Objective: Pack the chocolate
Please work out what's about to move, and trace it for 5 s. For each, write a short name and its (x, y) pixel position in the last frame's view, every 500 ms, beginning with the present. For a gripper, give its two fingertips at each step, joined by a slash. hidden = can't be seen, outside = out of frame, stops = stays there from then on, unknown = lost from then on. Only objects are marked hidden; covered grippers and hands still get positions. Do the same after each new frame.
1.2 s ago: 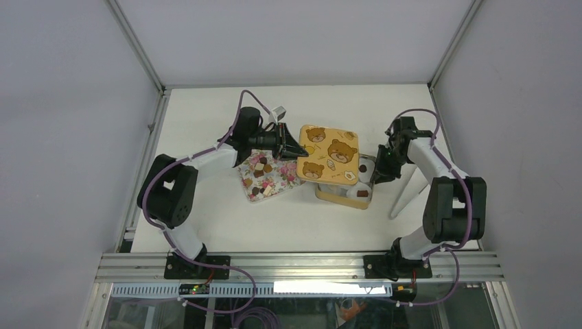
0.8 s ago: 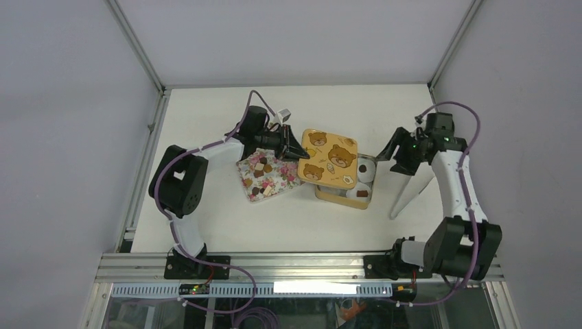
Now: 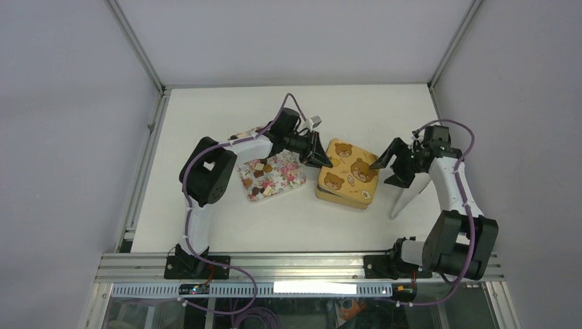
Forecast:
yellow bear-print tin lid: (349, 171) (349, 172) (347, 174) (345, 174) (340, 174) stops
robot's left gripper: (331, 167)/(332, 166) (331, 169)/(333, 168) (331, 171)/(332, 169) (325, 173)/(332, 168) (317, 172)/(330, 167) (302, 167)/(324, 165) (300, 168)/(321, 167) (309, 171)/(319, 169) (308, 170)/(315, 168) (313, 172)/(319, 170) (314, 172)/(319, 170)
robot's right gripper: (371, 167)/(385, 180) (369, 174)/(383, 186) (367, 178)/(379, 190) (361, 180)/(371, 189) (358, 180)/(368, 189) (357, 180)/(367, 189) (357, 180)/(366, 189) (354, 180)/(360, 184) (352, 179)/(357, 183) (360, 161)/(376, 169) (334, 148)/(334, 148)

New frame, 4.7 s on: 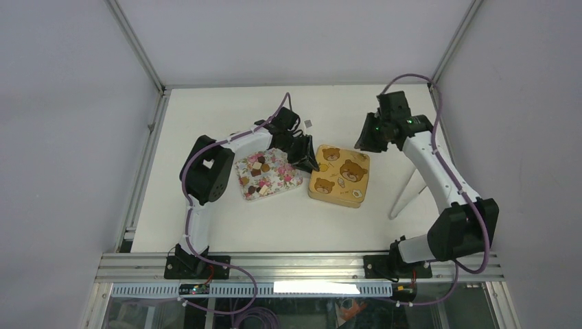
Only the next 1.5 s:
robot's left gripper: (314, 172)/(319, 170) (313, 172)/(319, 171) (311, 172)/(318, 170) (303, 167)/(316, 164)
robot's right gripper: (356, 147)/(361, 148) (328, 151)/(328, 151) (352, 142)/(352, 142) (364, 159)/(364, 159)

